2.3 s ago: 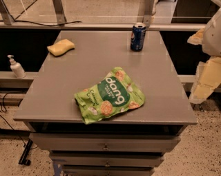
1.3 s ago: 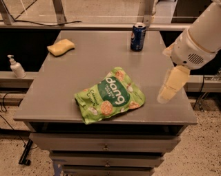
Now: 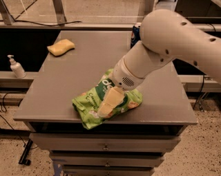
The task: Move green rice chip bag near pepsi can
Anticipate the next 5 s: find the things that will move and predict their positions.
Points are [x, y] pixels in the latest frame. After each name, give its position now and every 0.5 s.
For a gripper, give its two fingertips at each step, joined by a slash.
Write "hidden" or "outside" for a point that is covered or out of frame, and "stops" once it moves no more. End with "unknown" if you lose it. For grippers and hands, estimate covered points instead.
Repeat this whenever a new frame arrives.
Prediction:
green rice chip bag: [106, 99] [104, 100] [102, 100] stops
robot gripper: [101, 114]/[109, 78] [101, 110]/[108, 83] [100, 105]/[106, 87] [101, 105]/[106, 88] [101, 104]/[106, 88] [102, 104]/[106, 89] [102, 103]/[106, 89] [102, 103]/[105, 90] [102, 103]/[105, 90] [102, 101]/[105, 90] [103, 99]/[105, 90]

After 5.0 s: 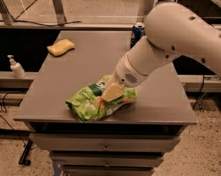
green rice chip bag: [101, 99] [102, 100] [102, 100] [102, 96] [102, 97] [102, 97] [102, 97] [102, 96] [101, 96] [100, 95] [97, 93]
robot gripper: [103, 99]/[105, 90] [103, 99]/[105, 90] [102, 93]/[103, 87] [106, 88]/[106, 85] [108, 96]/[110, 88] [108, 103]/[114, 79] [113, 109]/[120, 80] [118, 113]/[125, 85] [121, 109]/[126, 86] [122, 105]/[126, 88] [123, 101]/[124, 94]

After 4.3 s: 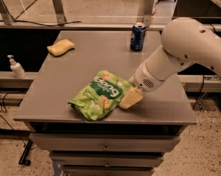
green rice chip bag: [100, 96] [98, 94] [95, 93] [95, 87] [99, 71] [104, 69] [119, 63] [133, 54] [139, 46] [141, 44] [143, 41]
robot gripper: [122, 107]/[127, 87] [123, 102]/[125, 92] [122, 96]/[122, 91] [120, 83]/[120, 78] [118, 55]/[118, 51] [122, 53]/[122, 50] [138, 49]/[137, 45] [151, 39]/[150, 36] [156, 30]/[155, 27] [158, 28]/[157, 25] [159, 25]/[158, 23]

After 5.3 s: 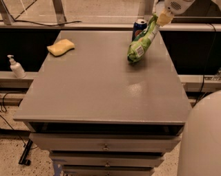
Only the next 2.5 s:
green rice chip bag: [143, 40] [145, 42] [145, 47] [150, 50] [154, 54] [154, 54]
robot gripper: [159, 24]/[158, 22] [160, 27]/[159, 22] [158, 33]/[158, 22] [160, 37]/[160, 20] [163, 41]/[162, 17] [176, 40]/[184, 17]

